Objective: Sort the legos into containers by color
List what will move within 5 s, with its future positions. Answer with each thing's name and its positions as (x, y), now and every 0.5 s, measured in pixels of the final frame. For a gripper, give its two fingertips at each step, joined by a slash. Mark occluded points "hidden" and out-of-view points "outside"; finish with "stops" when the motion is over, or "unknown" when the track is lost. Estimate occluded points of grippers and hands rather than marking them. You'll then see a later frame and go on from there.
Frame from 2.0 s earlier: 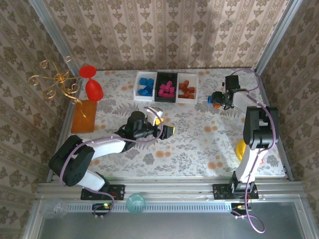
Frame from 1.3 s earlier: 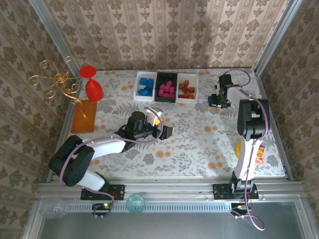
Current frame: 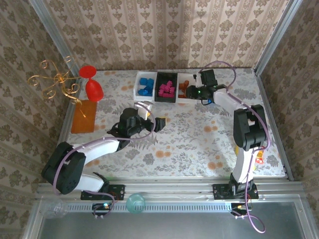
blue lego brick: (212, 100) (212, 100) (212, 100) (212, 100) (212, 100) (212, 99) (211, 99) hidden hidden hidden (143, 91)
robot's left gripper: (152, 111)/(165, 118) (157, 98)/(172, 102) (152, 101)/(168, 105) (145, 111)/(161, 115) (140, 112)/(156, 115) (138, 114)/(154, 116) (138, 114)/(154, 116) (138, 113)/(154, 115) (126, 112)/(142, 112) (117, 115)/(133, 114) (117, 114)/(133, 112)
robot's right gripper: (188, 93)/(192, 94) (184, 87)/(193, 88) (204, 87)/(215, 90) (210, 96)/(221, 99) (206, 98)/(217, 99) (207, 100)/(215, 101) (207, 100)/(215, 101) (197, 108)/(205, 108) (163, 101)/(170, 100) (144, 96)/(151, 95) (141, 88)/(147, 88)

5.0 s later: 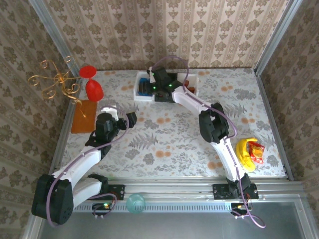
robot's left gripper: (117, 114)/(133, 112) (117, 114)/(133, 112) (116, 114)/(132, 112) (116, 114)/(132, 113) (115, 114)/(131, 113) (122, 111)/(137, 112) (103, 114)/(121, 112) (92, 118)/(111, 115) (89, 122)/(107, 119) (95, 116)/(112, 115) (98, 113)/(115, 113)
robot's right gripper: (141, 88)/(147, 88) (141, 85)/(148, 85) (140, 84)/(146, 84) (138, 82)/(146, 81) (136, 77)/(146, 76) (179, 81)/(191, 80) (213, 110)/(232, 109) (220, 114)/(239, 116) (220, 112)/(238, 114) (216, 112)/(233, 113) (215, 111)/(232, 111)

